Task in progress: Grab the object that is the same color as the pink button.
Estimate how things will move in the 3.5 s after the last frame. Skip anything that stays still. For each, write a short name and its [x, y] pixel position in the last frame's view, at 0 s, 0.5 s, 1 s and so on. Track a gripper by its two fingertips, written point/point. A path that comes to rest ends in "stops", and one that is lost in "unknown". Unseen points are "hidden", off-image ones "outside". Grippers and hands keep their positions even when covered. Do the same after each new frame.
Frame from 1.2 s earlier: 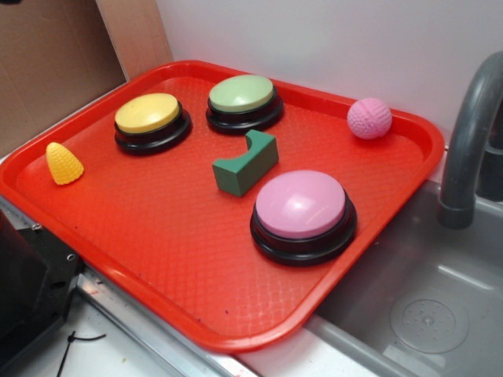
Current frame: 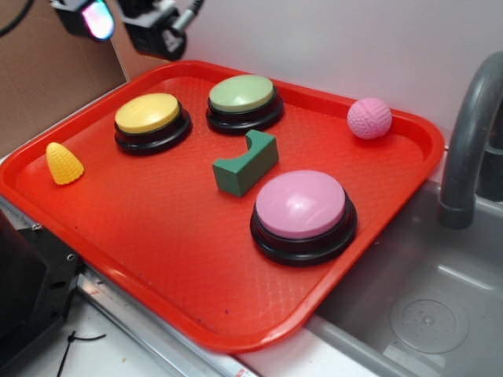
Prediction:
pink textured ball: [369, 119] [369, 119] [369, 119] [369, 119] [374, 122] [382, 129] [344, 107] [232, 44]
robot's right gripper: [122, 47]/[177, 62] [221, 73]/[278, 91] [301, 91]/[354, 111] [341, 105]/[392, 120] [358, 116]/[409, 131] [381, 136]/[421, 152] [351, 122]/[384, 132] [234, 52]/[265, 59]

